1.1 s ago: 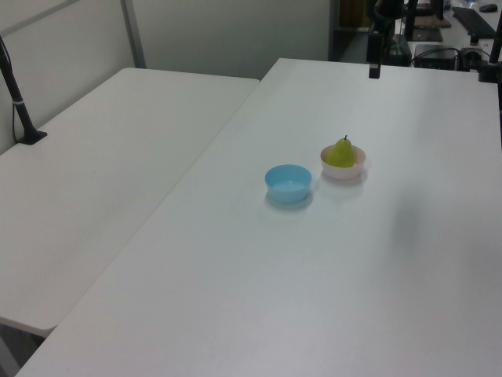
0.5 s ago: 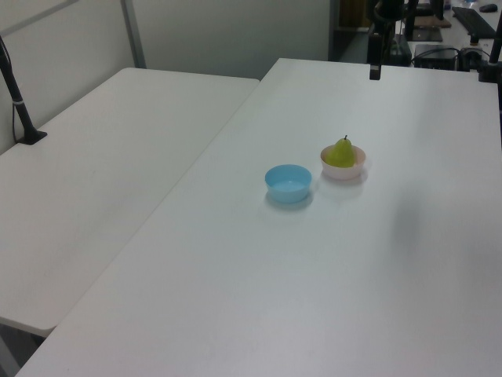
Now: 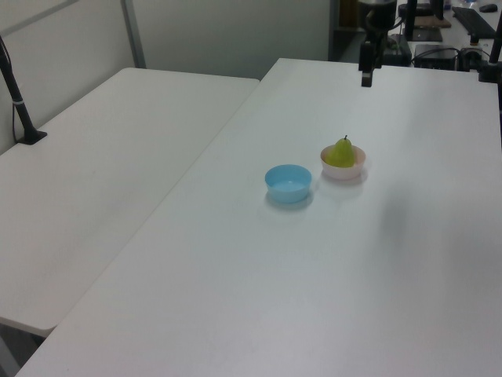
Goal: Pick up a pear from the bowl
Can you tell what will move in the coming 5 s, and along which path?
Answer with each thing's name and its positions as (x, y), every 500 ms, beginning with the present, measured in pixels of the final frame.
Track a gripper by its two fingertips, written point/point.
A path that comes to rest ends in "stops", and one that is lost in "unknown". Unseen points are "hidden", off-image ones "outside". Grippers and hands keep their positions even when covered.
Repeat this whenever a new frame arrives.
green pear: (340, 156) (340, 156) (340, 156) (340, 156) (341, 155) (342, 148) (352, 115) (361, 88) (362, 96) (361, 111) (361, 119)
gripper: (377, 67)/(368, 85) (360, 93)/(352, 111) (350, 125)/(344, 143) (348, 142)/(342, 160) (345, 149)/(341, 163) (347, 141)/(343, 155) (356, 109)/(352, 123) (367, 82)/(362, 94) (367, 90)/(362, 102) (368, 107)/(363, 119) (367, 106)/(361, 122)

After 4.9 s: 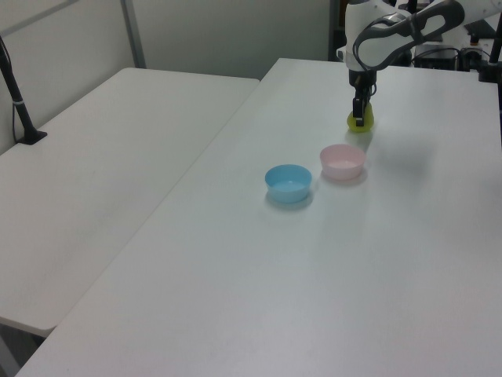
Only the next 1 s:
gripper: (367, 111)/(362, 124) (357, 93)/(350, 109) (348, 85)/(338, 104)

